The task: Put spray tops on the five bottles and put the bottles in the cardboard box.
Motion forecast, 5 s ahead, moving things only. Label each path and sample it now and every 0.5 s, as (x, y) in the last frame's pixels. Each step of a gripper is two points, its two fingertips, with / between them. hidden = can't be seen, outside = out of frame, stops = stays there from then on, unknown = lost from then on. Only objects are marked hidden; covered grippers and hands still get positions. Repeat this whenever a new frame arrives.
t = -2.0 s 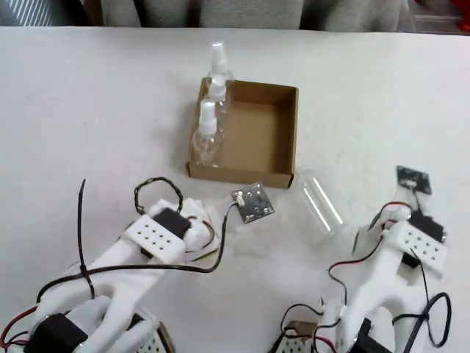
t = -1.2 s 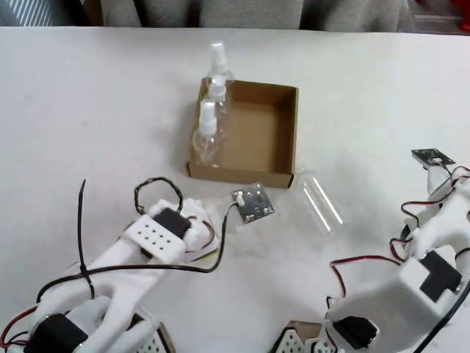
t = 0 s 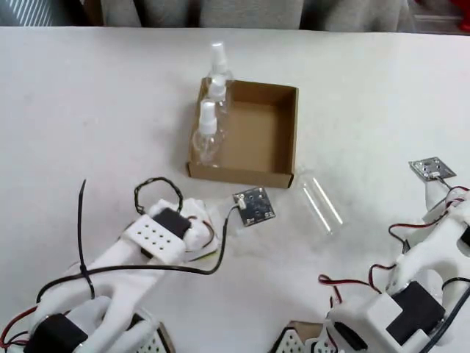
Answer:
clear plastic bottle: hidden hidden hidden hidden hidden hidden (367, 163) (346, 136) (313, 138) (227, 200) (221, 211)
white spray top: hidden hidden hidden hidden hidden hidden hidden hidden hidden (161, 111) (164, 58)
left gripper: (203, 233)/(199, 245) (203, 233)/(199, 245) (203, 233)/(199, 245) (203, 233)/(199, 245) (203, 233)/(198, 244) (201, 232)/(197, 243) (200, 231)/(195, 243) (199, 230)/(195, 242) (188, 197)/(201, 207) (146, 95)/(170, 104) (152, 36)/(182, 34)
right gripper: (402, 252)/(435, 257) (397, 246)/(429, 252) (397, 245)/(426, 252) (404, 236)/(432, 244) (404, 212)/(433, 221) (378, 181)/(409, 188) (356, 145)/(389, 150) (342, 107)/(383, 123) (307, 110)/(350, 121) (199, 188)/(224, 167) (191, 203)/(212, 182)

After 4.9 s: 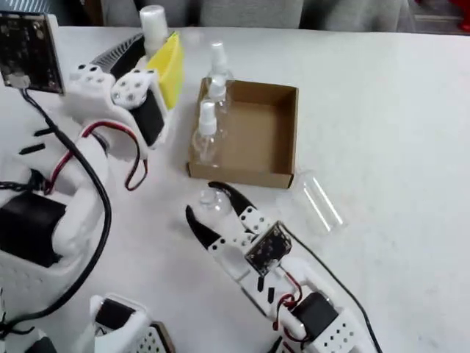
clear plastic bottle: (219, 213) (230, 204) (230, 204) (230, 204) (230, 204) (231, 204) (232, 202) (237, 199) stops
white spray top: (159, 56) (187, 68) (184, 76) (195, 93) (204, 125) (223, 163) (224, 175) (231, 175) stops
left gripper: (147, 33)/(177, 32) (173, 46)/(201, 41) (169, 57)/(197, 50) (179, 77)/(206, 70) (191, 112)/(216, 110) (214, 152)/(239, 157) (216, 163)/(240, 170) (222, 164)/(247, 171) (224, 164)/(248, 171) (223, 160)/(251, 171) (222, 156)/(254, 172)
right gripper: (188, 206)/(209, 184) (203, 193)/(225, 174) (203, 193)/(225, 174) (203, 193)/(225, 174) (203, 193)/(225, 174) (203, 193)/(225, 174) (206, 191)/(230, 171) (211, 187)/(238, 168) stops

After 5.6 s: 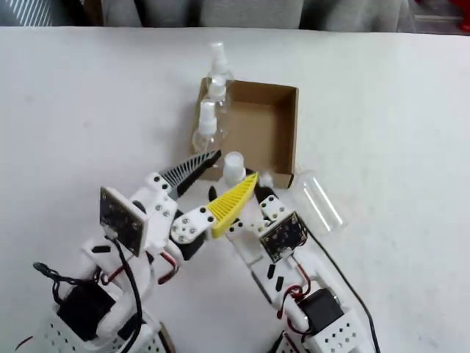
clear plastic bottle: (239, 199) (239, 199) (239, 199) (239, 199) (239, 199) (239, 198) (256, 187) (281, 168) (276, 132) (281, 104) (284, 90)
white spray top: (235, 174) (235, 174) (235, 174) (235, 174) (235, 174) (235, 174) (253, 163) (285, 146) (279, 107) (287, 78) (293, 63)
left gripper: (220, 151)/(258, 173) (217, 137)/(255, 159) (230, 131)/(247, 141) (238, 141)/(242, 145) (239, 143)/(243, 147) (205, 124)/(208, 128) (162, 143)/(166, 145) (162, 166)/(166, 168) (134, 180)/(138, 180) (135, 186)/(139, 188) (142, 197)/(146, 198)
right gripper: (212, 186)/(239, 168) (213, 186)/(239, 168) (213, 186)/(239, 168) (213, 186)/(239, 168) (213, 186)/(240, 167) (214, 185)/(241, 166) (231, 171)/(262, 157) (258, 147)/(299, 139) (256, 112)/(293, 104) (263, 86)/(297, 82) (270, 71)/(301, 70)

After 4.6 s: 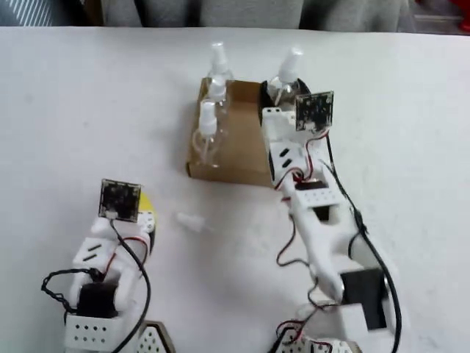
clear plastic bottle: (282, 99) (285, 88) (282, 90) (282, 92) (282, 93) (282, 97) (282, 100) stops
white spray top: (289, 72) (295, 60) (292, 63) (292, 65) (292, 67) (291, 71) (290, 74) stops
left gripper: (135, 188)/(140, 189) (143, 199)/(148, 201) stops
right gripper: (264, 81)/(297, 78) (272, 69)/(302, 68) (269, 71)/(298, 71) (270, 72)/(300, 71) (271, 73)/(302, 71) (270, 75)/(303, 74) (269, 78)/(304, 77) (268, 80)/(305, 79) (272, 71)/(309, 70) (279, 63)/(318, 62) (303, 61)/(347, 62)

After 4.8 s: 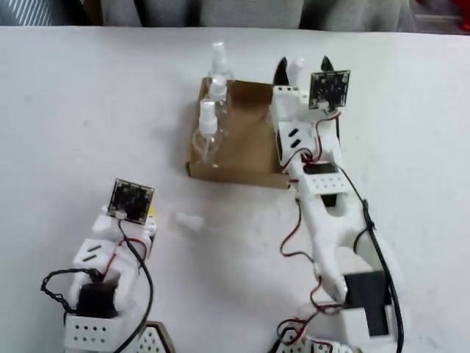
right gripper: (284, 57)/(325, 56) (331, 66)/(379, 71) (320, 166)/(373, 160) (307, 197)/(347, 190) (305, 200)/(342, 191) (304, 203)/(337, 193) (303, 206)/(332, 195) (334, 210)/(363, 205) (365, 214)/(393, 216) (391, 217)/(419, 225) (399, 218)/(427, 226)

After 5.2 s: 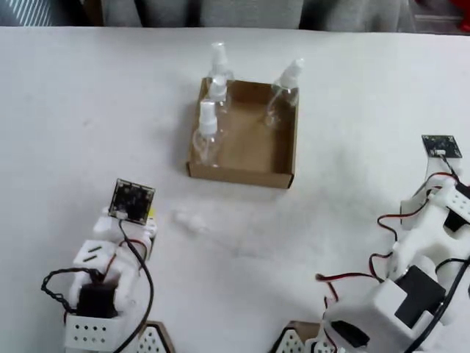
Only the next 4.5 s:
left gripper: (143, 199)/(148, 201) (143, 199)/(148, 201) (143, 199)/(148, 201) (144, 200)/(148, 201) (148, 202)/(152, 204) (152, 205)/(156, 206) (167, 199)/(171, 201) (173, 198)/(178, 199) (182, 209)/(188, 213) (190, 220)/(198, 227)
right gripper: (402, 218)/(430, 227) (400, 218)/(427, 228) (399, 218)/(425, 229) (392, 220)/(418, 231) (364, 230)/(391, 239) (336, 239)/(364, 247) (330, 240)/(358, 247) stops

